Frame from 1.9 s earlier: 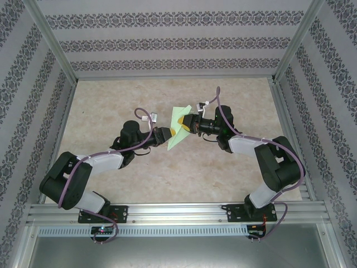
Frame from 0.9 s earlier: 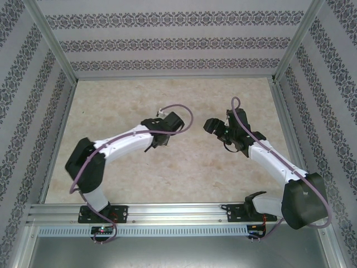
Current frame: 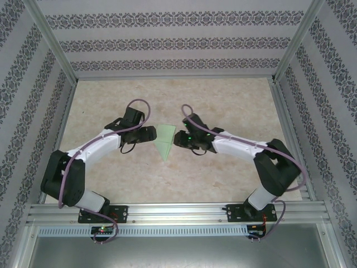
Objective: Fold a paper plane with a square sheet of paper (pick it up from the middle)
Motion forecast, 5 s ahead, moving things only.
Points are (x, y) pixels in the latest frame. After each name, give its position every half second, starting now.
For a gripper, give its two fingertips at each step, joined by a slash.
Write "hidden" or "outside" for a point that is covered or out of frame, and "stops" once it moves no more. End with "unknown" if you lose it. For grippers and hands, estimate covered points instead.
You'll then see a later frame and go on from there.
light green folded paper: (165, 140) (165, 140) (171, 145) (176, 150) (177, 149) (177, 149) (176, 148) (176, 147) (176, 146) stops
robot's left gripper: (139, 138)/(153, 135) (126, 145)/(141, 138) (130, 143)/(145, 135) (133, 140)/(147, 132) (144, 146)/(156, 138) (156, 153)/(165, 146) (164, 158)/(172, 152) (170, 156)/(175, 153) (173, 153)/(174, 152) stops
robot's right gripper: (176, 141)/(181, 143) (155, 147)/(159, 148) (165, 154)/(169, 153) (179, 159)/(185, 156) (177, 151)/(181, 151) (180, 153)/(184, 153) (180, 151)/(183, 152) (180, 150)/(183, 152) (178, 144)/(186, 146) (185, 153)/(195, 149) (177, 162)/(185, 155)

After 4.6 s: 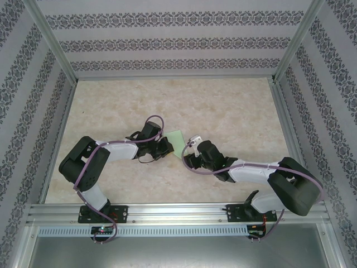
robot's left gripper: (173, 151)/(173, 151) (172, 151)/(173, 151) (172, 151)/(173, 150) (166, 145)/(171, 141) (154, 139)/(161, 132) (164, 145)/(170, 141) (169, 147)/(175, 144) (173, 147)/(177, 144) (177, 146)/(180, 144) (181, 144)/(183, 142) (180, 146)/(182, 144)
robot's right gripper: (184, 156)/(194, 151) (177, 161)/(184, 153) (177, 156)/(181, 152) (177, 154)/(178, 153) (179, 151)/(179, 151) (179, 150)/(179, 150) (180, 150)/(180, 150) (181, 150)/(181, 150) stops

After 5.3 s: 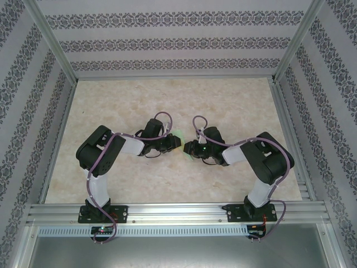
robot's right gripper: (183, 149)/(184, 150) (185, 154)/(186, 155) (186, 155)/(186, 155) (186, 155)/(186, 155) (185, 155)/(186, 155) (188, 158)/(188, 158) (189, 160)/(190, 160) (190, 156)/(191, 156) (186, 158)/(186, 158) (189, 161)/(189, 161) (186, 154)/(186, 154)

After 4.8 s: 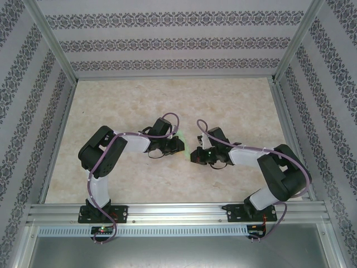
robot's left gripper: (182, 150)/(184, 150) (182, 150)/(184, 150) (182, 144)/(184, 143) (180, 146)/(182, 146) (179, 146)/(181, 145) (172, 138)/(174, 138) (165, 132)/(167, 131) (163, 130)/(165, 129) (179, 144)/(180, 144) (177, 142)/(178, 142) (178, 142)/(179, 142)
robot's right gripper: (190, 160)/(190, 160) (186, 158)/(187, 158) (186, 158)/(186, 158) (186, 158)/(186, 158) (186, 158)/(186, 158) (186, 158)/(186, 158) (186, 158)/(186, 158) (186, 158)/(186, 158) (186, 158)/(186, 158) (186, 157)/(186, 157) (181, 154)/(182, 154)

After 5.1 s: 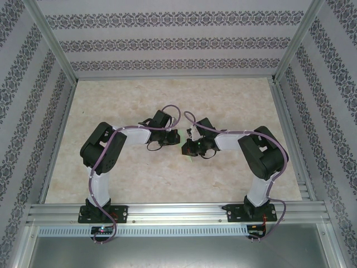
light green folded paper: (180, 142) (180, 143) (181, 143) (181, 143) (181, 143) (182, 144) (185, 144) (192, 145) (186, 147) stops
robot's left gripper: (178, 142)/(179, 142) (179, 143)/(180, 143) (178, 142)/(181, 142) (175, 135)/(187, 134) (175, 141)/(185, 142) (176, 142)/(180, 142) (180, 136)/(181, 136) (186, 142)/(186, 142) (178, 147)/(179, 147) stops
robot's right gripper: (182, 154)/(182, 154) (187, 160)/(187, 160) (195, 148)/(199, 149) (212, 131)/(228, 136) (213, 133)/(230, 139) (213, 134)/(229, 139) (213, 134)/(229, 139) (205, 140)/(214, 144) (188, 144)/(194, 146) (183, 144)/(188, 145) (183, 146)/(191, 148)

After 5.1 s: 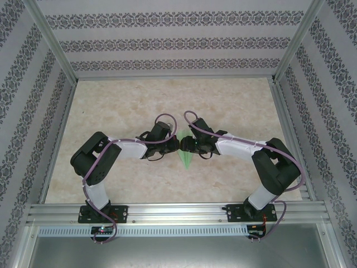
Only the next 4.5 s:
light green folded paper: (186, 147) (186, 147) (186, 147) (186, 147) (185, 146) (185, 146) (186, 146) (187, 146) (186, 145) (188, 126)
robot's left gripper: (178, 145)/(178, 145) (178, 145)/(178, 145) (178, 145)/(178, 145) (178, 145)/(178, 145) (177, 146)/(179, 146) (161, 140)/(169, 136) (142, 144)/(159, 137) (142, 145)/(159, 137) (141, 146)/(158, 139) (139, 146)/(156, 139)
robot's right gripper: (182, 147)/(191, 148) (183, 149)/(193, 151) (181, 154)/(189, 156) (181, 155)/(189, 157) (184, 153)/(190, 155) (183, 153)/(188, 154) (187, 152)/(188, 152) (185, 151)/(188, 151) (185, 151)/(187, 152) (187, 130)/(188, 130)

